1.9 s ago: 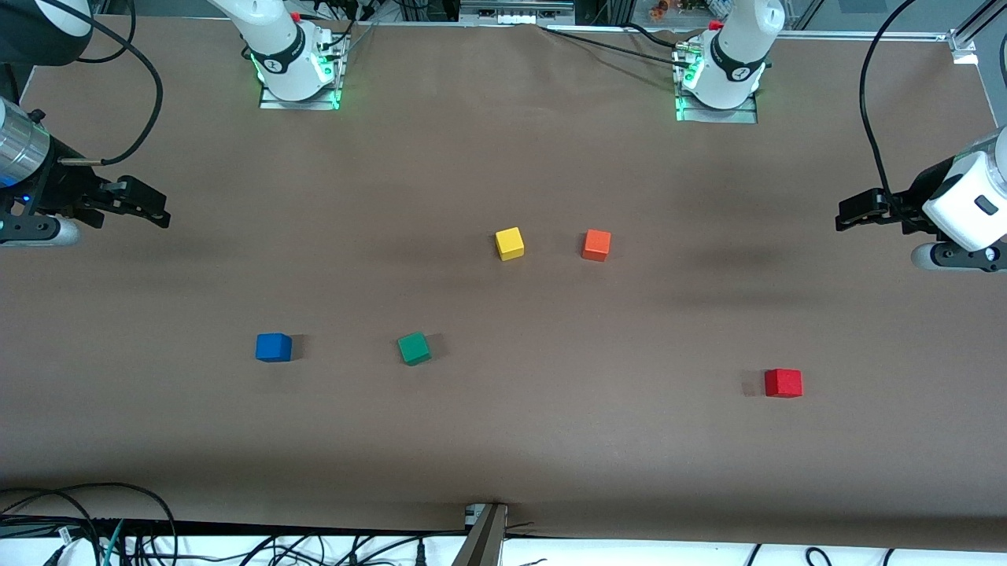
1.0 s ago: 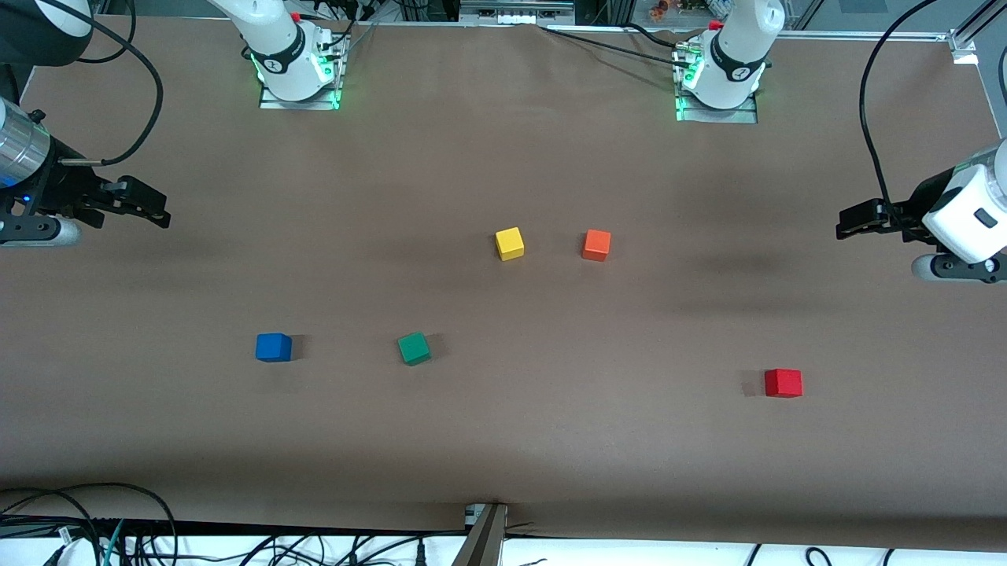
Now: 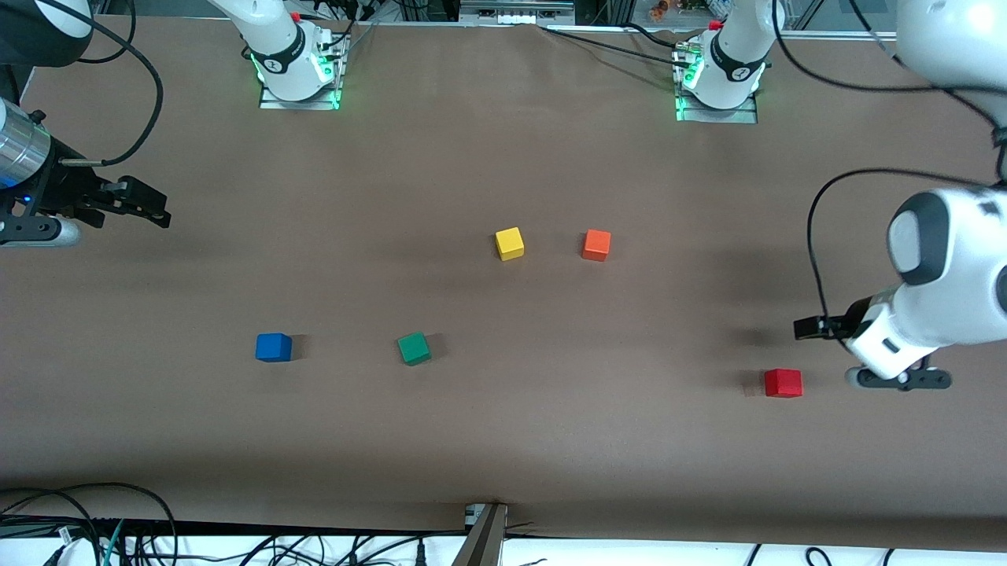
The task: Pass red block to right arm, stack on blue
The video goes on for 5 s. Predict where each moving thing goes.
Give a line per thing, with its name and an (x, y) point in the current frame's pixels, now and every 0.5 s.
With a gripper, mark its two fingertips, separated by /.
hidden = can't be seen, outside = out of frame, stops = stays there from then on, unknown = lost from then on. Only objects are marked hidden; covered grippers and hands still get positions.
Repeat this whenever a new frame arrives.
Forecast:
red block: (784, 382) (784, 382) (784, 382) (784, 382) (784, 382) (785, 383) (752, 396) (688, 384) (616, 351) (601, 348) (557, 333)
robot's left gripper: (796, 335)/(847, 336) (794, 360)/(840, 364) (767, 370)/(810, 375) (759, 374)/(803, 380) (765, 381)/(808, 385) (772, 383)/(797, 386) (751, 394)/(777, 402) (676, 375)/(701, 391) (579, 319)/(601, 343) (556, 309)/(574, 338) (565, 322)/(572, 355)
robot's right gripper: (104, 223)/(165, 223) (103, 223)/(164, 223) (103, 223)/(164, 223) (103, 223)/(164, 223) (103, 223)/(164, 223) (103, 223)/(163, 223) (103, 223)/(163, 223) (102, 223)/(163, 223) (102, 223)/(163, 223) (123, 233)/(181, 233) (190, 245)/(238, 237)

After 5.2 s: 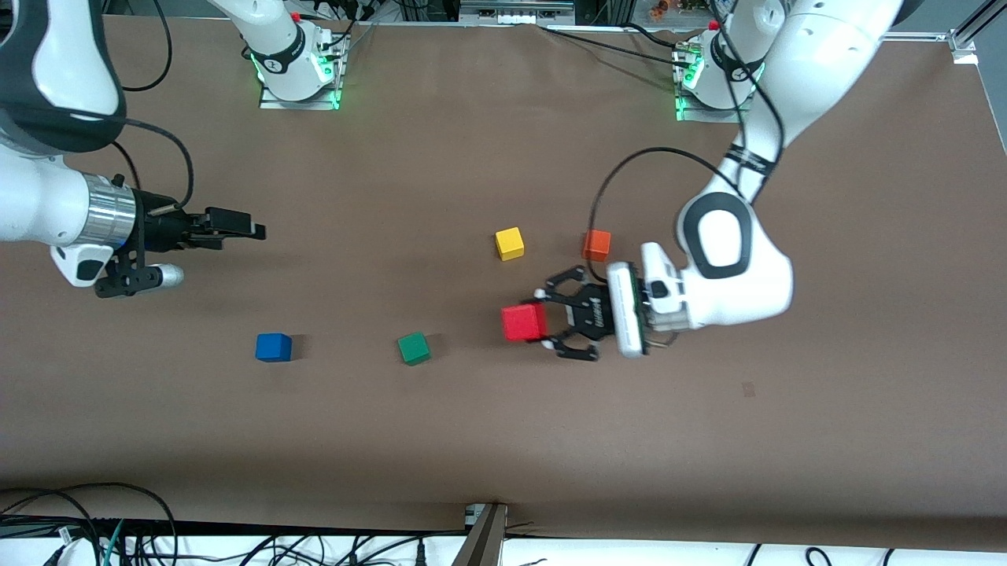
red block: (524, 322) (456, 289) (419, 265) (399, 257) (392, 263) (392, 266) stops
robot's left gripper: (521, 305)/(526, 338) (451, 272)/(455, 305) (416, 247)/(419, 282) (396, 239)/(399, 275) (390, 246)/(394, 281) (390, 250)/(394, 285) stops
robot's right gripper: (222, 243)/(262, 234) (295, 250)/(309, 247) (329, 275)/(318, 284) (342, 288)/(325, 292) (359, 287)/(341, 289) (381, 290)/(363, 292) (390, 291)/(373, 294) (393, 291)/(380, 294) (393, 287)/(380, 289) (393, 280)/(380, 281) (394, 277)/(382, 277)

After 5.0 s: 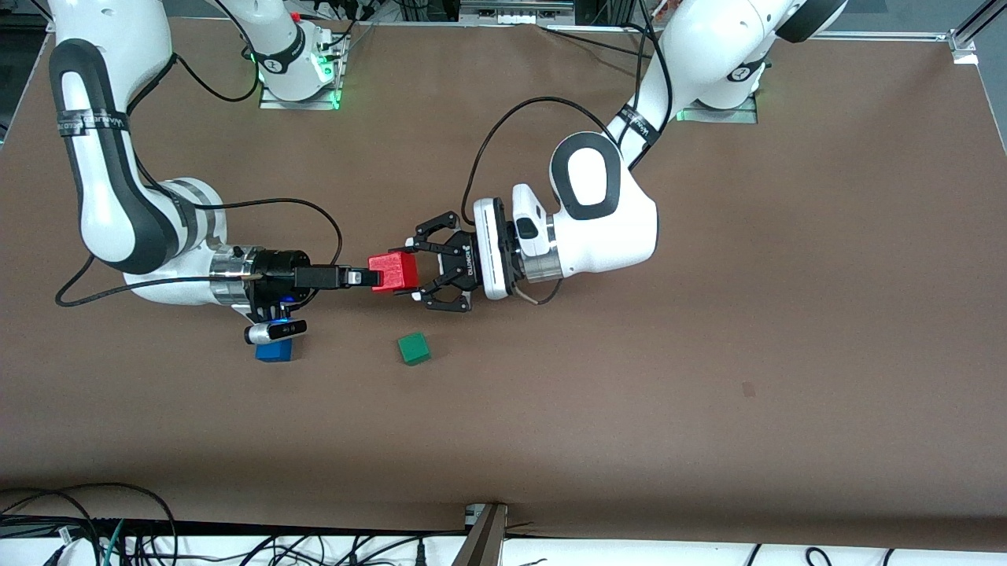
red block: (393, 272) (392, 272) (389, 273) (366, 279) (332, 283) (272, 280) (242, 285) (238, 297) (238, 313) (245, 331) (251, 341)
robot's left gripper: (391, 255)/(395, 290) (390, 256)/(394, 291) (393, 242)/(402, 302) (415, 262)/(426, 320) (472, 256)/(481, 310) (624, 259)/(631, 307) (722, 256)/(749, 299) (835, 266)/(883, 309) (865, 245)/(929, 268) (853, 218)/(915, 224) (849, 204)/(910, 210)
robot's right gripper: (394, 277)/(382, 277) (393, 277)/(383, 277) (392, 278)/(382, 278) (367, 285)/(360, 283) (322, 291)/(328, 286) (255, 288)/(273, 282) (205, 289)/(229, 284) (207, 297)/(234, 294) (216, 318)/(244, 316) (225, 333)/(253, 330) (234, 342)/(262, 340)

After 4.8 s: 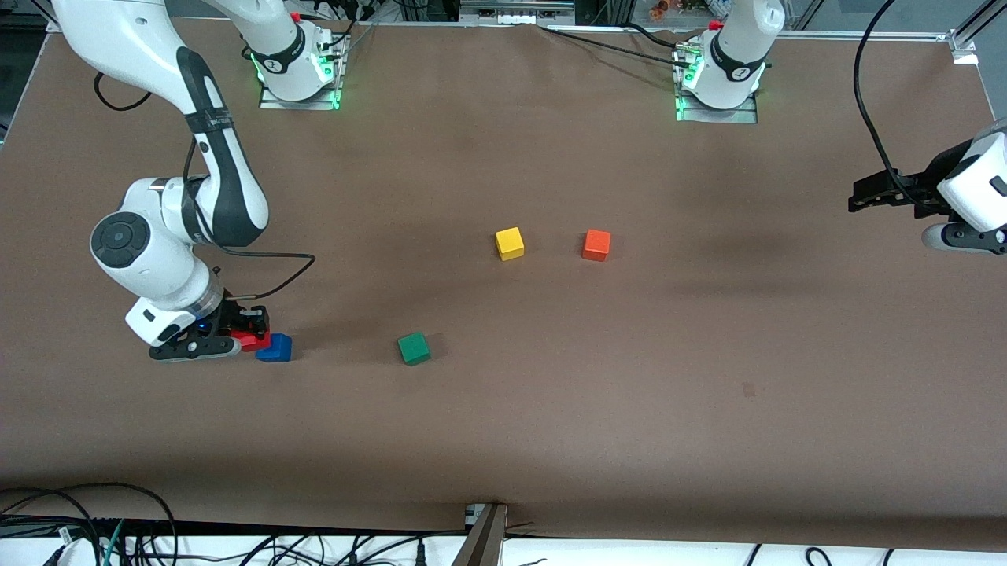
robot's left gripper: (851, 205)/(912, 211) (848, 205)/(908, 211) (845, 206)/(906, 213) (843, 206)/(904, 214) (843, 209)/(905, 216) (844, 210)/(905, 217) (844, 214)/(905, 221) (845, 218)/(906, 225) (844, 219)/(906, 226) (845, 221)/(907, 228) (850, 226)/(912, 232)

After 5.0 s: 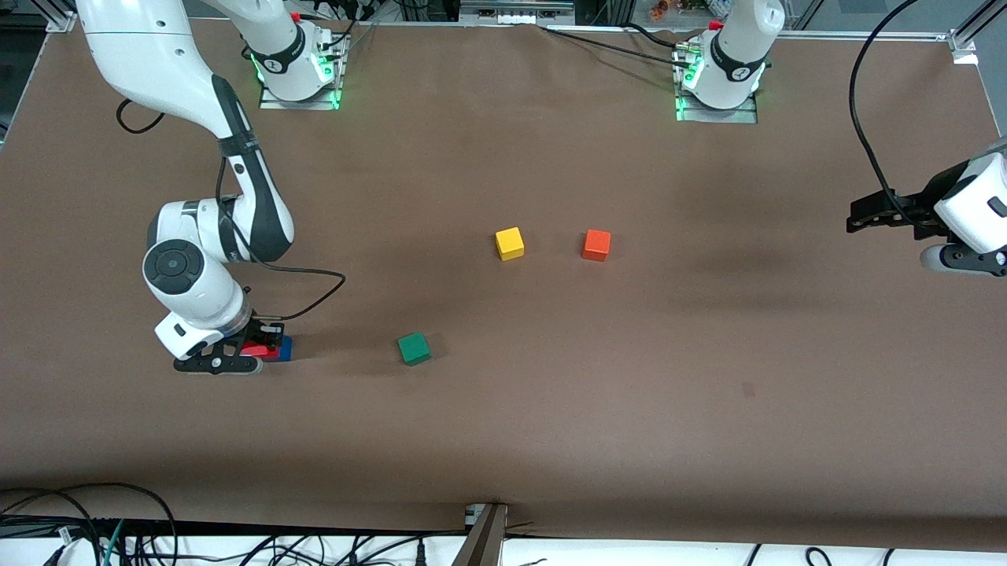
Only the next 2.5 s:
robot's left gripper: (850, 226)/(912, 232) (842, 226)/(905, 233) (840, 227)/(902, 232) (838, 227)/(900, 233) (822, 225)/(884, 233) (823, 226)/(885, 233)
robot's right gripper: (241, 347)/(270, 347) (237, 346)/(273, 347) (219, 347)/(267, 350) (201, 338)/(251, 344) (182, 289)/(235, 295) (140, 211)/(197, 217)

